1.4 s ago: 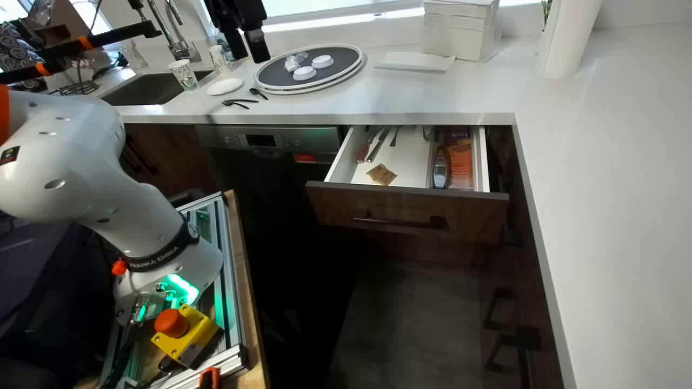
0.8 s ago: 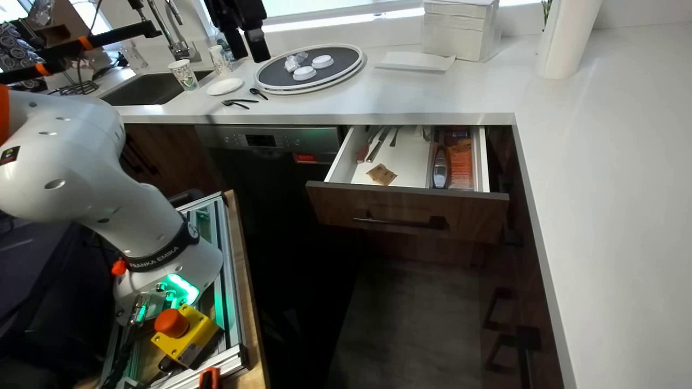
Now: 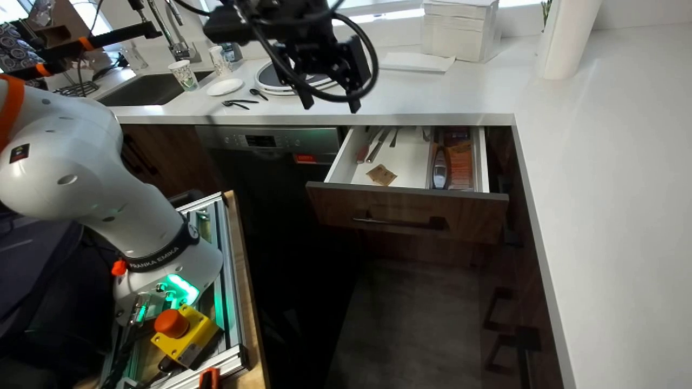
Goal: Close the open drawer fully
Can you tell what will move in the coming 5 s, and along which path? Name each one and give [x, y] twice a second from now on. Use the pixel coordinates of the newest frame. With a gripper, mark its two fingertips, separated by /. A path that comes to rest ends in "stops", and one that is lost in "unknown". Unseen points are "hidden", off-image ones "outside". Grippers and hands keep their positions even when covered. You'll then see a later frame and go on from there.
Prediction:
dark wooden drawer: [410, 184] [410, 184] [410, 184] [410, 184] [410, 183] [410, 181] [413, 170] [416, 159] [417, 152] [417, 151] [419, 145]
gripper: [355, 110]/[312, 108] [387, 161]/[368, 160] [385, 192]/[385, 192] [388, 193]/[388, 192] [391, 203]/[390, 203] [395, 202]/[395, 202] [400, 184]/[399, 184] [406, 163]/[406, 163] [413, 156]/[413, 156] [414, 154]/[414, 154] [417, 145]/[416, 145]

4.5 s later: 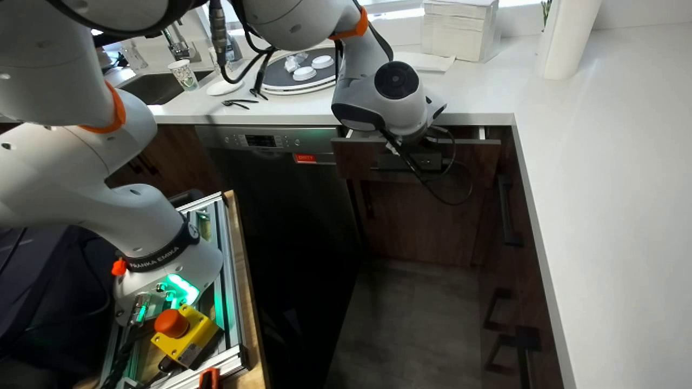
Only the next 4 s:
gripper: [414, 154]/[414, 154] [417, 145]/[417, 145] [418, 141]/[418, 141] [418, 139]/[418, 139] [418, 139]/[418, 139] [422, 142]/[416, 142] [443, 145]/[418, 141] [437, 147]/[405, 133] [415, 138]/[391, 114]

